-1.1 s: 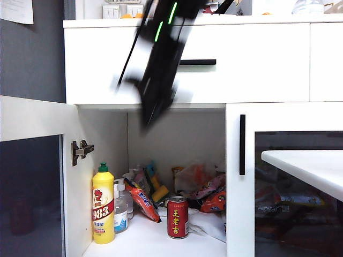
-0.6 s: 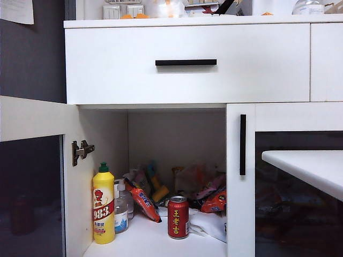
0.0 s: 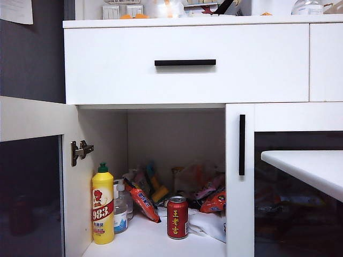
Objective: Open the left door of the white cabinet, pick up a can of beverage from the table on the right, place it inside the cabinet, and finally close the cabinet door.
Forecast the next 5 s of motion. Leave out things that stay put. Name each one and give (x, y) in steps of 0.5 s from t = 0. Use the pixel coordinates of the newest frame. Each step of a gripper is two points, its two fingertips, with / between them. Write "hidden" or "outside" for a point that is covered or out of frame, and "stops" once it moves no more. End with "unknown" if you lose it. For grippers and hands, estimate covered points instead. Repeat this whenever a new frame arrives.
white cabinet door with glass panel: (33, 179) (33, 179) (33, 179) (33, 179) (37, 179) (112, 179) (141, 180) (147, 180) stops
robot's left gripper: outside outside outside outside outside (86, 117)/(88, 116) (106, 100)/(107, 99) (135, 121)/(136, 120) (165, 121)/(166, 120) (170, 108)/(172, 108) (158, 37)/(160, 36)

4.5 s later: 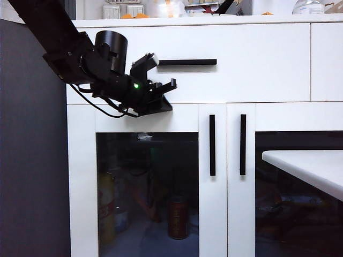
robot's left gripper: (170, 109)/(172, 108) (149, 17)/(151, 16) outside outside (7, 111)/(9, 110) outside outside outside outside outside outside
robot's right gripper: outside outside outside outside (334, 80)/(336, 81) outside outside outside outside outside outside

